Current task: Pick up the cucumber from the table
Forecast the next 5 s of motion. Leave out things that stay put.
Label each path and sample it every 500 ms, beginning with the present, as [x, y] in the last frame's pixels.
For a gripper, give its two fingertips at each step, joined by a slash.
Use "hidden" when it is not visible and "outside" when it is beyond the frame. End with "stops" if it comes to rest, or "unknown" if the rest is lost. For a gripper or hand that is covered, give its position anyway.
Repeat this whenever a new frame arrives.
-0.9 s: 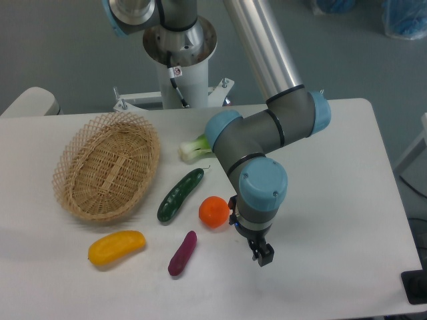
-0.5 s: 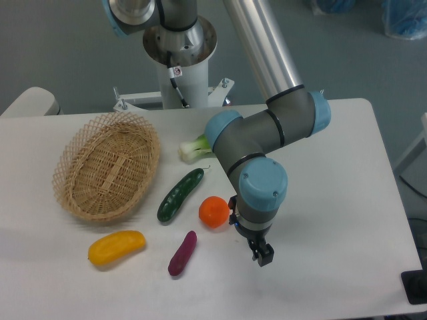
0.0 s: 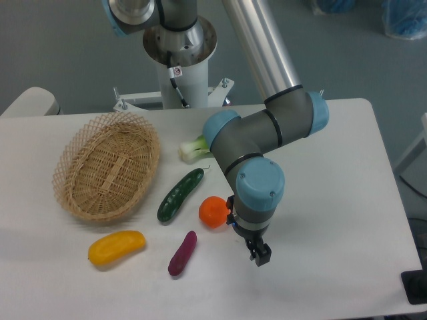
dark green cucumber: [180, 195] [180, 195] [180, 195] [180, 195] [180, 195] [180, 195] [180, 196] [182, 198] [189, 200] [204, 205] [218, 220]
gripper: [256, 256]/[238, 222] [236, 253]/[220, 219] [205, 240]/[190, 207] [192, 220]/[171, 192] [186, 216]/[166, 189] [185, 214]/[166, 189] [178, 211]/[163, 193] [175, 209]/[170, 205] [179, 210]/[174, 205] [199, 216]/[193, 212] [220, 243]/[215, 238]

